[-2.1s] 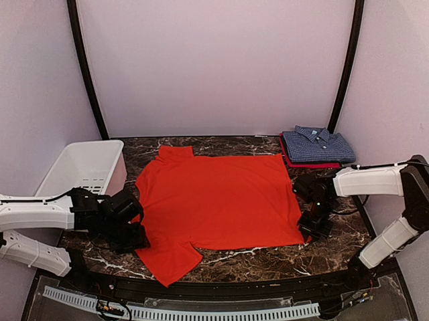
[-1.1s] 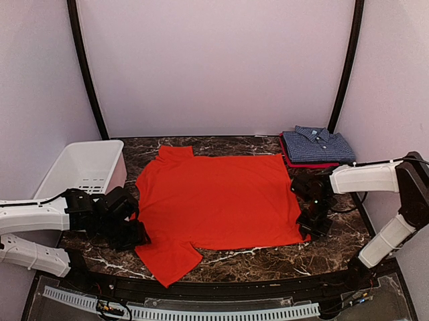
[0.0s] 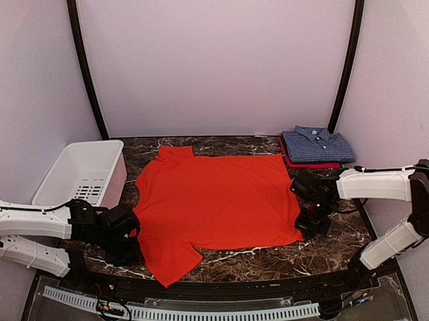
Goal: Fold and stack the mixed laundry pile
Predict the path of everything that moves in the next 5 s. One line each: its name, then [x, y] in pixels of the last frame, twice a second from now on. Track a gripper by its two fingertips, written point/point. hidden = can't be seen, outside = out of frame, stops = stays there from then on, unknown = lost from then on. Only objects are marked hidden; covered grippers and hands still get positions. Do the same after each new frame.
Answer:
red t-shirt: [214, 205] [214, 205] [214, 205] [212, 204] [212, 196] [212, 191] [212, 191] stops
robot's left gripper: [133, 264]/[144, 261] [137, 261]/[147, 258] [142, 252]/[142, 252] [133, 233]/[133, 233] [131, 217]/[131, 216] [135, 202]/[135, 202] [139, 198]/[139, 198] [141, 198]/[141, 198] [144, 198]/[144, 198] [147, 201]/[147, 201] [150, 193]/[150, 193]
robot's right gripper: [305, 237]/[305, 237] [304, 236]/[304, 236] [305, 235]/[305, 235] [306, 227]/[306, 227] [311, 215]/[311, 215] [306, 204]/[306, 204] [302, 201]/[302, 201] [298, 200]/[298, 200] [300, 202]/[300, 202] stops

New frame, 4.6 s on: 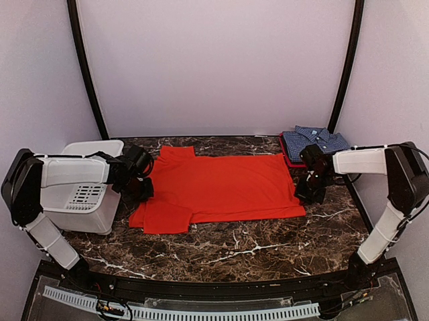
robot's left gripper: [146, 198]/[147, 198] [151, 196]/[151, 196] [143, 195]/[156, 192] [136, 205]/[148, 201] [139, 227]/[147, 224] [142, 232]/[149, 229] [143, 229]/[150, 226] [147, 228]/[148, 227] [151, 210]/[151, 210] [157, 187]/[157, 187] [160, 181]/[161, 181]
robot's right gripper: [301, 203]/[301, 203] [303, 202]/[303, 202] [299, 202]/[306, 204] [285, 182]/[298, 188] [216, 212]/[228, 214] [194, 224]/[205, 225] [185, 228]/[195, 229] [187, 232]/[187, 232] [188, 221]/[188, 221] [193, 190]/[193, 190] [197, 187]/[199, 188]

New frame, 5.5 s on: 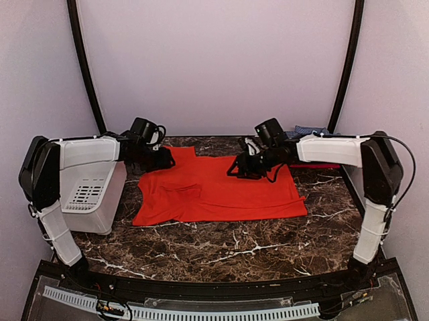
robot's left gripper: [164, 167]/[176, 165] [216, 198]/[224, 201] [222, 205]/[229, 207] [217, 196]/[224, 198] [227, 196]/[234, 199] [205, 189]/[215, 191] [181, 184]/[192, 185] [172, 191]/[182, 192] [176, 177]/[185, 179] [173, 175]/[183, 176] [158, 219]/[170, 220]
robot's right gripper: [227, 175]/[236, 177] [267, 210]/[275, 212] [273, 209]/[280, 211] [271, 198]/[277, 200] [274, 193]/[280, 195] [277, 194]/[284, 195] [273, 189]/[280, 191] [255, 202]/[262, 202] [255, 205]/[261, 205] [256, 207]/[263, 207] [269, 213]/[276, 211]

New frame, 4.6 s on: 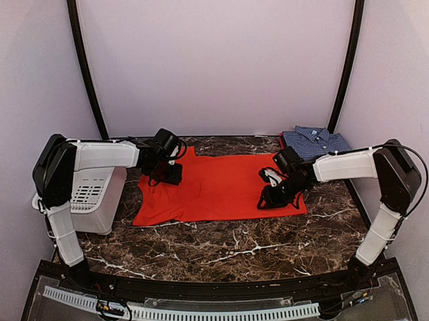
red t-shirt: [216, 187] [216, 187] [216, 187] [216, 187] [216, 198] [216, 207] [216, 207] [217, 214] stops
robot's left gripper: [170, 179]/[181, 180] [154, 221]/[166, 222] [133, 215]/[146, 215] [144, 205]/[156, 205] [143, 215]/[156, 215] [138, 228]/[152, 229] [156, 216]/[169, 217] [155, 231]/[169, 233] [156, 163]/[172, 160] [158, 159]/[172, 156] [156, 159]/[170, 157]
robot's right gripper: [258, 208]/[264, 207] [270, 215]/[277, 214] [271, 215]/[277, 214] [267, 204]/[274, 203] [269, 214]/[275, 213] [270, 238]/[278, 236] [262, 222]/[269, 221] [269, 233]/[277, 233] [290, 176]/[297, 177] [297, 183]/[303, 183] [292, 181]/[299, 181]

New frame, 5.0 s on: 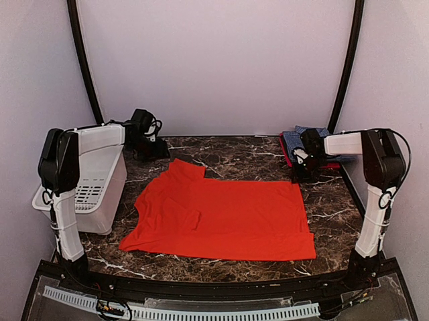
robot's left gripper: [156, 160]/[170, 157] [158, 166]/[170, 164] [157, 171]/[167, 171] [166, 172]/[171, 172] [167, 169]/[170, 169] [166, 172]/[167, 172] [162, 164]/[162, 164] [154, 171]/[154, 171] [150, 176]/[150, 176] [143, 194]/[143, 194] [144, 202]/[144, 202]
robot's right gripper: [292, 181]/[298, 181] [293, 181]/[293, 181] [293, 181]/[293, 181] [293, 181]/[293, 181] [294, 180]/[294, 180] [294, 180]/[294, 180] [299, 170]/[299, 170] [300, 175]/[300, 175] [302, 191]/[303, 191] [309, 204]/[309, 204] [309, 198]/[309, 198]

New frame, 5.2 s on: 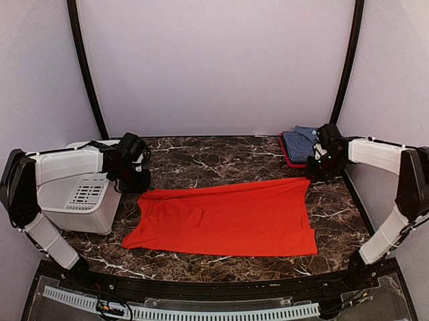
robot's left gripper: [145, 190]/[146, 190] [151, 169]/[151, 169] [147, 190]/[147, 190] [145, 200]/[145, 199] [145, 208]/[146, 208] [142, 188]/[151, 187] [154, 191]/[164, 190] [174, 191]/[184, 192] [201, 196]/[209, 200] [204, 201]/[211, 207] [206, 204]/[207, 205]
robot's right gripper: [308, 177]/[308, 177] [303, 169]/[303, 169] [304, 178]/[304, 178] [306, 191]/[306, 191] [305, 199]/[306, 199] [302, 184]/[310, 185] [293, 190]/[301, 191] [293, 202]/[301, 202] [295, 199]/[305, 199] [299, 202]/[306, 203] [303, 204]/[303, 204]

